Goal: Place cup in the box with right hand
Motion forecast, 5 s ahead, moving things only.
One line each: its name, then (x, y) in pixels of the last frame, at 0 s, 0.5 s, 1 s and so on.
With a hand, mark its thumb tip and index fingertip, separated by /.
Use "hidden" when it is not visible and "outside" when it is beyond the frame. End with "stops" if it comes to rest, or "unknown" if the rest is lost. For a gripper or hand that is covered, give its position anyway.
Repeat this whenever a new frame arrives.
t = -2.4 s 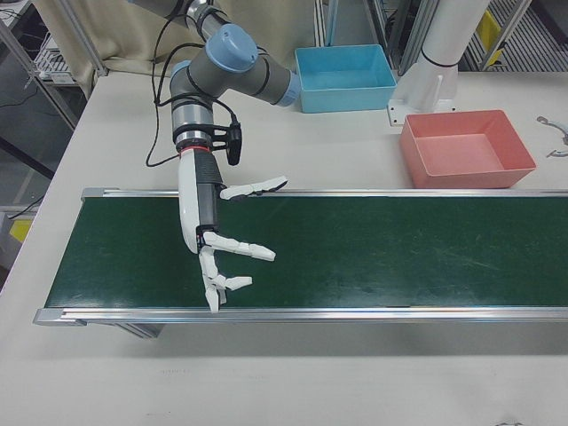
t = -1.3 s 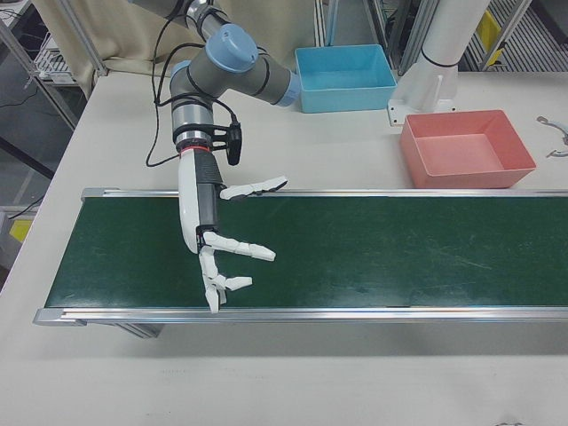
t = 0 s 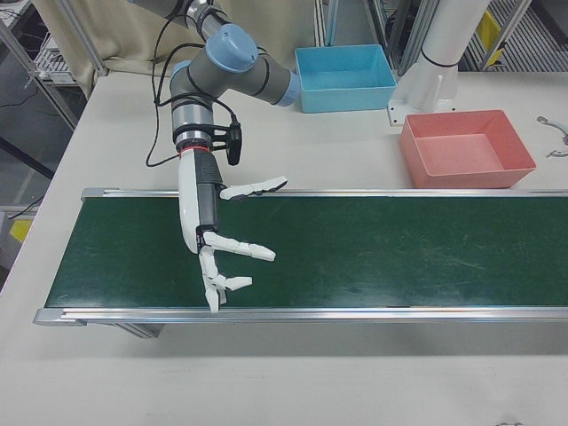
five-fingered robot hand: (286, 180)/(273, 257) (286, 180)/(273, 257) (286, 180)/(273, 257) (286, 181)/(274, 257) (286, 181)/(274, 257) (286, 181)/(275, 257) (287, 181)/(275, 257) (294, 180)/(285, 255) (301, 173)/(290, 259) (300, 162)/(281, 247) (293, 150)/(261, 217)

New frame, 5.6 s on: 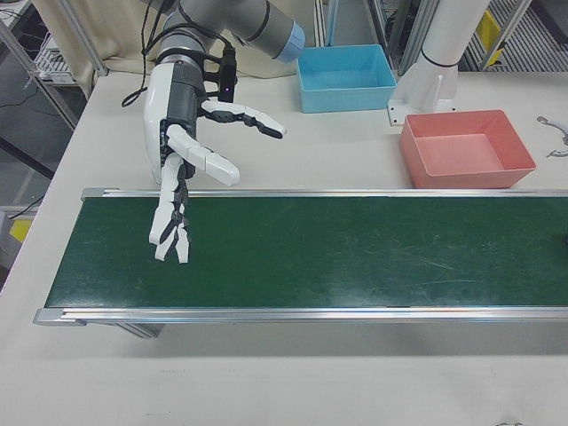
five-fingered robot hand: (284, 135)/(235, 178) (284, 127)/(234, 172) (284, 120)/(234, 167) (284, 120)/(235, 167) (285, 120)/(236, 167) (285, 119)/(237, 167) (286, 118)/(239, 168) (286, 117)/(240, 168) stops

